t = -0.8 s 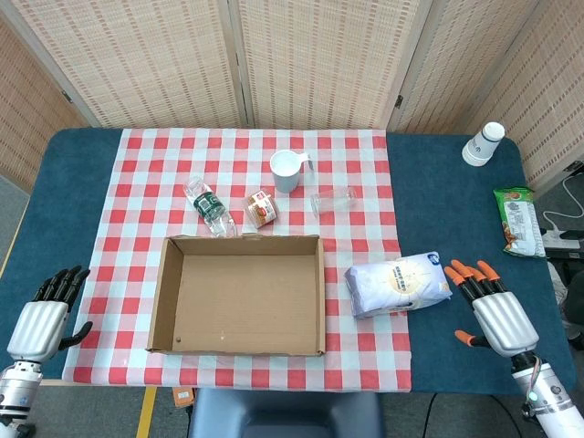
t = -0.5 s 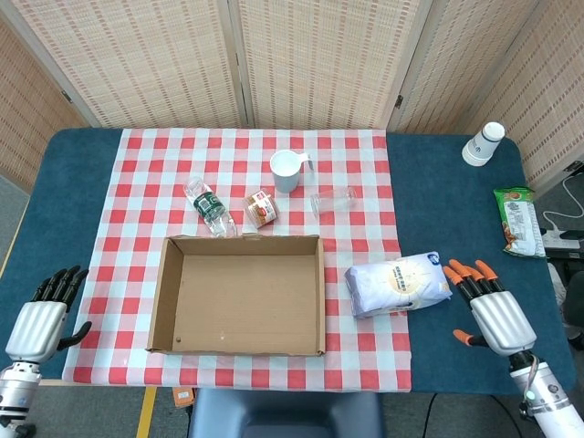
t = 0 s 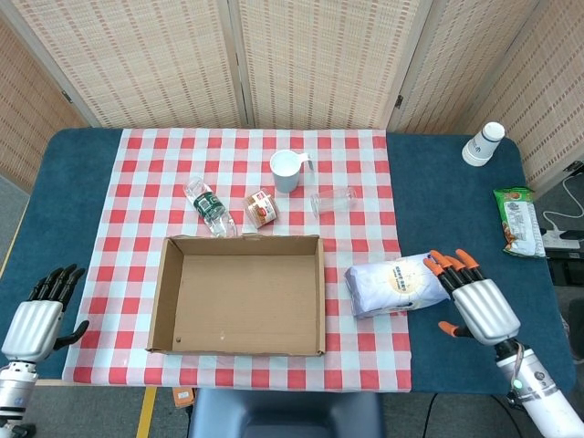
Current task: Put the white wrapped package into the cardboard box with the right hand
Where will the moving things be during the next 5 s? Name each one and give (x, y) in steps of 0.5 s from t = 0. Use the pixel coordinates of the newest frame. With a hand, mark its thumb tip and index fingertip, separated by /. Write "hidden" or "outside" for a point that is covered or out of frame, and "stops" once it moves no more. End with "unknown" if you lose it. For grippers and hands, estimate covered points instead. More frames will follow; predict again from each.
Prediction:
white wrapped package: (398, 285) (398, 285) (398, 285) (398, 285) (399, 284) (401, 281) (380, 268) (310, 270) (237, 290) (228, 296) (224, 303)
left hand: (87, 322)/(84, 269) (86, 320)/(82, 268) (84, 320)/(80, 267) (83, 320)/(78, 267) (83, 320)/(78, 267) (83, 321)/(78, 267) (83, 321)/(78, 267) (77, 319)/(71, 266) (69, 316)/(60, 262) (66, 315)/(56, 261) (73, 317)/(65, 264)
right hand: (440, 324)/(425, 260) (416, 311)/(390, 250) (407, 307)/(380, 249) (402, 310)/(374, 253) (400, 309)/(376, 258) (401, 305)/(379, 258) (382, 296)/(355, 247) (313, 296)/(280, 251) (238, 310)/(205, 272) (237, 307)/(206, 262) (291, 286)/(266, 225)

